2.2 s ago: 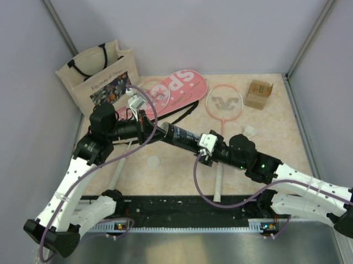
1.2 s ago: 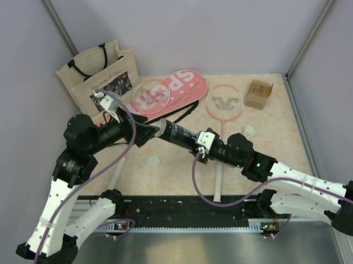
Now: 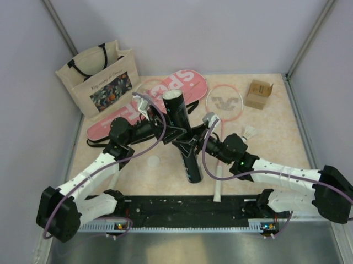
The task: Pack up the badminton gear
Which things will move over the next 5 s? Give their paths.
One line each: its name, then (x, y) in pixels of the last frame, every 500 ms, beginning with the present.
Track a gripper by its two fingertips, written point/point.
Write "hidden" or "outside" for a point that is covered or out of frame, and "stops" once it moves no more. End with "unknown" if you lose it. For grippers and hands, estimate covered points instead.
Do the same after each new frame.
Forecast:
black shuttlecock tube: (184, 136) (183, 138) (171, 137) (167, 149) (170, 160) (171, 161) (171, 161) (170, 161) (169, 161) (167, 163) (167, 163)
white shuttlecock: (248, 134) (248, 134) (248, 134) (248, 134) (248, 134) (248, 134) (245, 122) (237, 110) (206, 105) (195, 113) (199, 119)
robot's left gripper: (182, 120)/(186, 129) (185, 122)/(188, 129) (177, 119)/(183, 128) (167, 136)/(174, 147) (178, 150)/(182, 162) (179, 150)/(184, 161) (178, 149)/(183, 161) (177, 148)/(183, 160) (176, 148)/(182, 160) (173, 150)/(180, 161) (174, 149)/(180, 160)
robot's right gripper: (173, 140)/(182, 130) (173, 141)/(182, 131) (194, 138)/(210, 127) (231, 114)/(247, 115) (246, 118)/(257, 122) (246, 126)/(252, 127) (247, 126)/(247, 126) (237, 99)/(237, 99) (207, 98)/(207, 98) (194, 113)/(194, 113) (198, 122)/(198, 122)

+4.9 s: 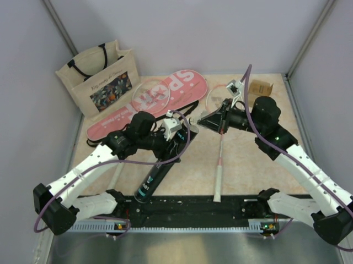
black shuttlecock tube: (167, 163) (166, 160) (165, 157) (165, 157) (165, 158) (163, 159) (161, 161) (163, 159) (165, 156) (163, 157) (161, 156)
white shuttlecock: (199, 119) (200, 122) (198, 126) (194, 128) (191, 130) (189, 130) hidden hidden (188, 132) (188, 136) (185, 133)
robot's right gripper: (198, 121)/(198, 121) (200, 119)/(200, 119) (202, 120)/(202, 120) (195, 127)/(195, 127) (187, 131)/(187, 131) (183, 133)/(183, 133) (180, 139)/(181, 138) (187, 127)/(192, 122) (189, 122)/(196, 116) (183, 136)/(188, 131) (180, 137)/(186, 131)

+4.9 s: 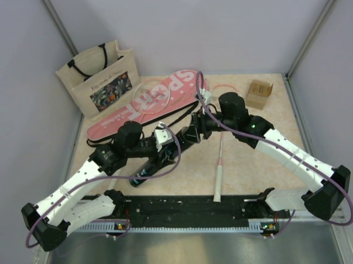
black shuttlecock tube: (162, 157) (156, 151) (142, 142) (125, 138) (118, 141) (117, 141) (118, 140) (134, 144) (145, 147) (149, 149) (150, 148)
white shuttlecock: (187, 135) (176, 124) (153, 114) (125, 114) (113, 121) (110, 122) (112, 121) (137, 122) (154, 127) (162, 128) (165, 125)
translucent round tube lid: hidden hidden (153, 161) (153, 161) (153, 161) (160, 160) (183, 156) (197, 157) (197, 157) (198, 156) (200, 145)
robot's left gripper: (171, 147)/(175, 161) (162, 139)/(170, 152) (140, 127)/(154, 137) (121, 127)/(137, 136) (113, 130)/(129, 139) (111, 130)/(128, 139) (114, 129)/(130, 138) (134, 132)/(148, 143) (148, 137)/(159, 150) (151, 138)/(161, 151) (152, 136)/(162, 149)
robot's right gripper: (180, 138)/(186, 132) (186, 126)/(194, 119) (184, 129)/(191, 129) (160, 152)/(166, 152) (152, 156)/(156, 155) (158, 154)/(159, 154) (183, 155)/(183, 155) (202, 150)/(204, 149) (201, 149)/(205, 148) (203, 153)/(205, 153) (207, 148)/(207, 148)

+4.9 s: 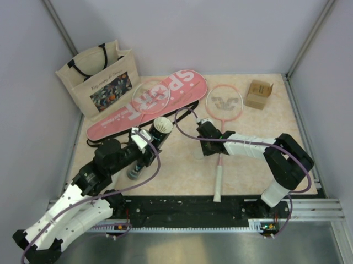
white shuttlecock: (163, 125) (173, 124) (179, 124) hidden hidden hidden hidden hidden hidden hidden hidden
translucent round tube lid: (200, 153) (200, 124) (194, 115) (184, 123) (183, 129) (184, 130) (183, 128) (183, 130) (182, 132) stops
robot's left gripper: (151, 137)/(161, 149) (156, 135)/(166, 147) (158, 135)/(167, 148) (159, 138)/(167, 151) (160, 137)/(167, 151) (161, 137)/(168, 151) (162, 136)/(169, 150) (160, 138)/(168, 152) (160, 142)/(167, 155) stops
robot's right gripper: (206, 151)/(206, 151) (209, 120)/(209, 119) (206, 110)/(206, 110) (187, 121)/(187, 120) (187, 126)/(187, 126) (186, 130)/(190, 127) (181, 127)/(184, 124) (178, 129)/(181, 127) (176, 134)/(179, 131) stops

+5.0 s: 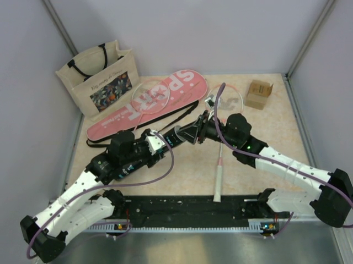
black shuttlecock tube: (148, 155) (148, 155) (166, 138) (171, 135) (174, 133) (171, 132) (201, 117) (257, 121) (265, 136) (268, 141) (269, 141)
translucent round tube lid: (180, 133) (181, 133) (186, 115) (177, 98) (169, 89) (161, 86) (198, 68) (273, 78) (280, 101) (282, 109) (282, 109)
robot's left gripper: (160, 142)/(166, 156) (159, 141)/(166, 155) (170, 127)/(178, 140) (172, 123)/(182, 133) (175, 117)/(184, 125) (169, 116)/(179, 123) (161, 121)/(176, 132) (148, 128)/(165, 140) (143, 128)/(161, 139) (139, 127)/(158, 137) (136, 133)/(152, 140)
robot's right gripper: (174, 135)/(177, 132) (175, 133)/(179, 131) (191, 122)/(199, 115) (189, 137)/(199, 125) (169, 153)/(177, 141) (166, 150)/(171, 141) (192, 126)/(201, 125) (253, 127)/(265, 134) (259, 144)/(271, 151) (261, 136)/(275, 144) (243, 126)/(253, 132)

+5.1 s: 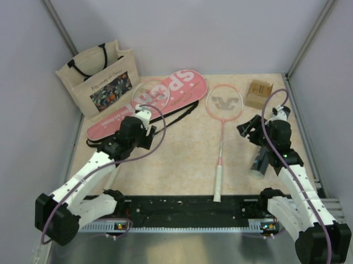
pink badminton racket: (133, 134) (133, 134) (133, 134) (133, 134) (135, 135) (147, 126) (154, 124) (159, 129) (161, 133) (163, 137) (167, 141)
robot's left gripper: (133, 132)/(149, 138) (122, 137)/(132, 138) (126, 140)/(132, 140) (127, 144)/(132, 144) (133, 143)/(133, 143) (148, 139)/(148, 139) (156, 139)/(156, 139) (161, 144)/(161, 144) (163, 146)/(163, 146) (161, 149)/(162, 149) (156, 142)/(163, 142)
robot's right gripper: (239, 127)/(249, 132) (234, 127)/(242, 132) (232, 129)/(241, 133) (232, 130)/(241, 134) (232, 129)/(241, 132) (212, 130)/(220, 133) (175, 128)/(182, 130) (160, 128)/(166, 130) (157, 130)/(163, 132) (156, 134)/(158, 135) (168, 138)/(168, 138)

